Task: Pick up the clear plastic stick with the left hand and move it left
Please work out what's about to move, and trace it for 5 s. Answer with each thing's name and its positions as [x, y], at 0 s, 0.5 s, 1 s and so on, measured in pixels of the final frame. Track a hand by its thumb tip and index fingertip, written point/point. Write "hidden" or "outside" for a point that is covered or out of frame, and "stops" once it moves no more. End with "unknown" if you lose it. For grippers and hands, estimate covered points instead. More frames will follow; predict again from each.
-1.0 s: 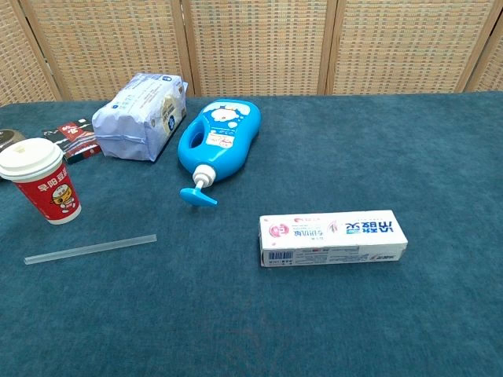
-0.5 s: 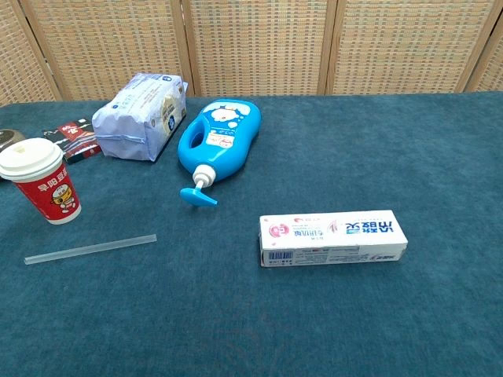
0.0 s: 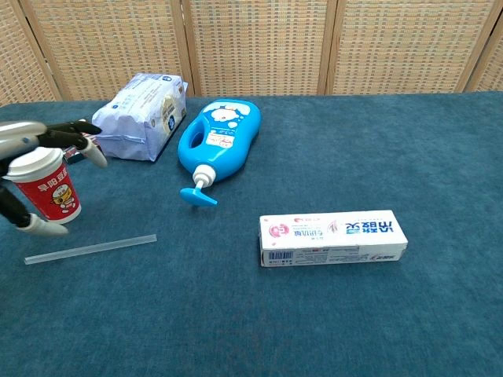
clear plastic straw: [90, 249] [90, 249] [90, 249] [90, 249] [90, 249] [89, 245] [96, 238] [115, 175] [61, 64] hidden [1, 119]
left robot hand: [67, 231]/[105, 164] [116, 238]/[133, 203] [132, 239]/[142, 216] [138, 244]/[144, 227] [140, 248]/[145, 232] [141, 248]/[143, 236] [150, 237]/[151, 227] [156, 167]/[161, 159] [66, 11]/[68, 3] outside outside

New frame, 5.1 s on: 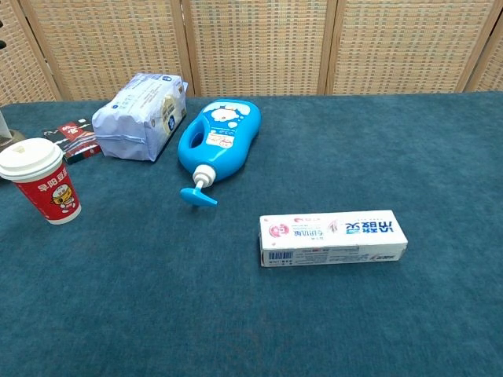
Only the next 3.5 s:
clear plastic straw: [1, 119] [1, 112] [1, 107] [4, 105] [7, 115] [14, 131] [20, 146] [17, 148]
left robot hand: outside outside outside outside outside [2, 82]/[7, 73] [8, 100]/[16, 92] [4, 104]/[26, 82]

